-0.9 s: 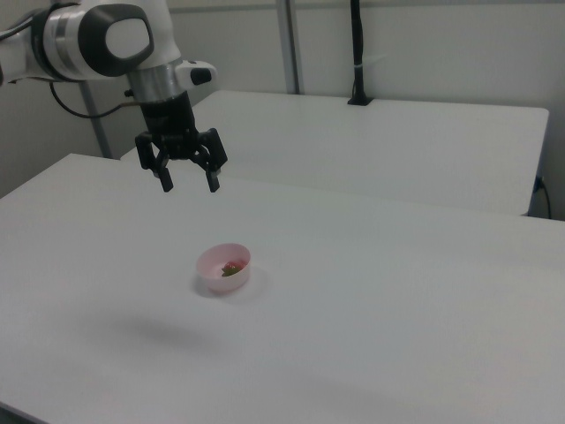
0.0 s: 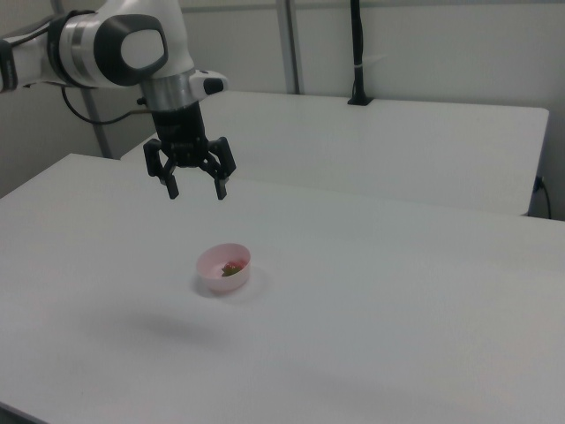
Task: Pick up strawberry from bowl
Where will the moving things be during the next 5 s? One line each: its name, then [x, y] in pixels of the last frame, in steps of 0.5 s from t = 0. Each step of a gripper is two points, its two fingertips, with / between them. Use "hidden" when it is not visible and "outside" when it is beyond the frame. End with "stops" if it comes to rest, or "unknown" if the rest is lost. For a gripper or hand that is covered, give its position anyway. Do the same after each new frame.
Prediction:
red strawberry: [233, 269] [233, 269] [233, 269] [231, 269] [226, 269] [228, 268] [229, 268] [228, 268] [227, 269] [225, 265] [222, 257]
gripper: [222, 197]/[178, 197] [234, 228]/[195, 225] [237, 263]/[204, 263] [243, 272]/[212, 274] [238, 278]/[217, 281] [238, 272]/[220, 275] [237, 252]/[219, 253] [240, 259]/[217, 259] [244, 265]/[216, 265] [239, 271]/[215, 271] [236, 269]/[219, 270]

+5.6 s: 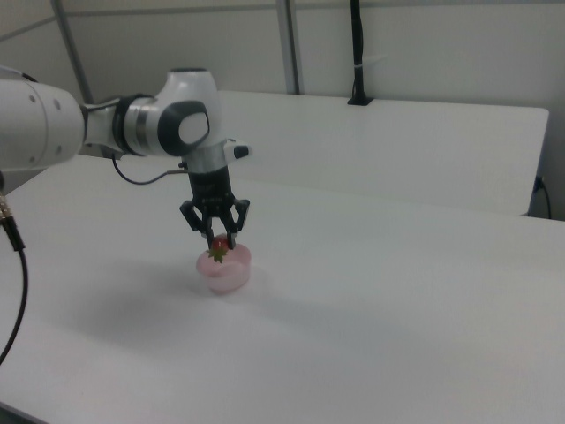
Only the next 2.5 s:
red strawberry: [219, 247] [259, 285] [300, 323] [311, 350] [312, 358] [312, 358]
gripper: [232, 247]/[215, 247] [223, 254]/[203, 254] [322, 323]/[301, 323] [329, 332]/[292, 333] [312, 254]/[264, 256] [219, 184]/[176, 185]

